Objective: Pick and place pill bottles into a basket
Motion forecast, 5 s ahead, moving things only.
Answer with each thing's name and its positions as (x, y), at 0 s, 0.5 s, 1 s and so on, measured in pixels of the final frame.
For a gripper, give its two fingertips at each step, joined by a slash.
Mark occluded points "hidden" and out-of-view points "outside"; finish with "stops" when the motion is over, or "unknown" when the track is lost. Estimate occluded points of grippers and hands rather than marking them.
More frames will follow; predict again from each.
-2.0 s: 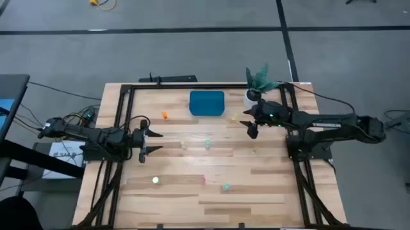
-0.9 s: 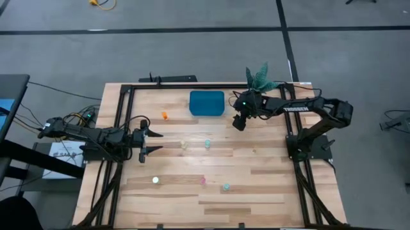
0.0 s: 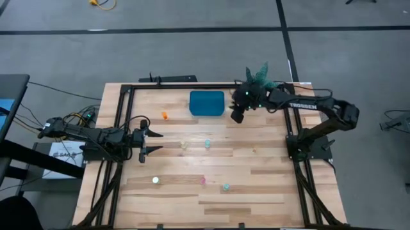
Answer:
yellow pill bottle: (231, 108) (218, 103) (214, 99) stops
robot's right gripper: (228, 106)/(230, 103) (216, 100)/(217, 96) (213, 95)/(215, 92) (212, 96)/(214, 93) (212, 99)/(215, 94) (219, 99)/(220, 91) (258, 123)/(258, 113) (262, 147)/(262, 138) (259, 154)/(258, 145) (252, 153)/(252, 146) (255, 151)/(255, 146)

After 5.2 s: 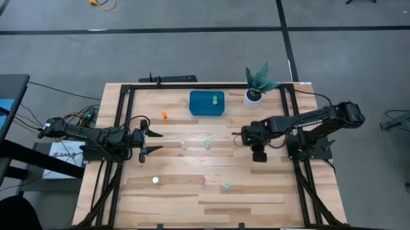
clear pill bottle with tan cap: hidden (231, 120) (218, 107) (219, 109) hidden (220, 109) stops
robot's right gripper: (251, 148)/(251, 145) (228, 116)/(228, 112) (218, 104)/(218, 100) (218, 109)/(218, 106) (218, 108)/(219, 102) (212, 103)/(212, 95) (228, 132)/(225, 123) (234, 161)/(231, 153) (230, 190)/(228, 180) (230, 194)/(228, 183) (225, 190)/(223, 179)

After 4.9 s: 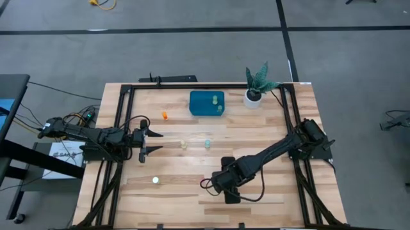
robot's right gripper: (225, 190)/(223, 179) (225, 191)/(224, 180) (223, 184)/(223, 181) (215, 159)/(215, 155) (207, 112)/(208, 108) (211, 95)/(212, 91) (212, 102)/(213, 99) (212, 105)/(213, 102) (212, 109)/(213, 106) (214, 109)/(215, 104) (208, 106)/(209, 101)

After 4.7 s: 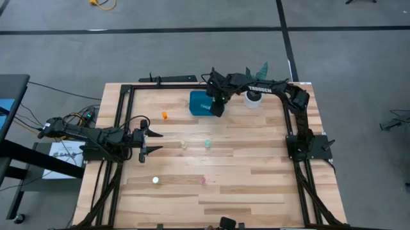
mint green pill bottle: (208, 144) (208, 144) (208, 144) hidden hidden hidden hidden hidden (198, 96) hidden hidden
robot's right gripper: (212, 108)/(214, 103) (211, 116)/(210, 109) (209, 140)/(205, 130) (206, 145)/(205, 135) (207, 149)/(207, 139) (206, 144)/(206, 135) (205, 148)/(206, 139) (206, 139)/(206, 136) (196, 103)/(197, 100) (202, 97)/(203, 95) (203, 101)/(204, 98)

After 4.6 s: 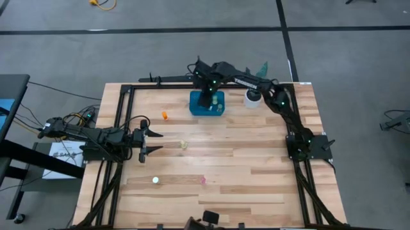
robot's right gripper: (202, 100)/(203, 97) (204, 98)/(205, 96) (206, 97)/(207, 93) (205, 97)/(207, 93) (202, 105)/(202, 98) (203, 159)/(202, 146) (205, 187)/(202, 175) (199, 189)/(196, 178) (203, 185)/(200, 174) (207, 185)/(204, 174) (204, 185)/(202, 177)

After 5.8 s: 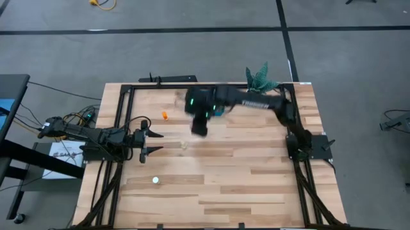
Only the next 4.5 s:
robot's right gripper: (193, 127)/(194, 124) (199, 94)/(200, 91) (200, 99)/(201, 97) (200, 99)/(201, 96) (200, 99)/(201, 96) (202, 97)/(203, 93) (200, 94)/(201, 89) (197, 97)/(197, 91) (203, 131)/(202, 124) (230, 125)/(229, 118)

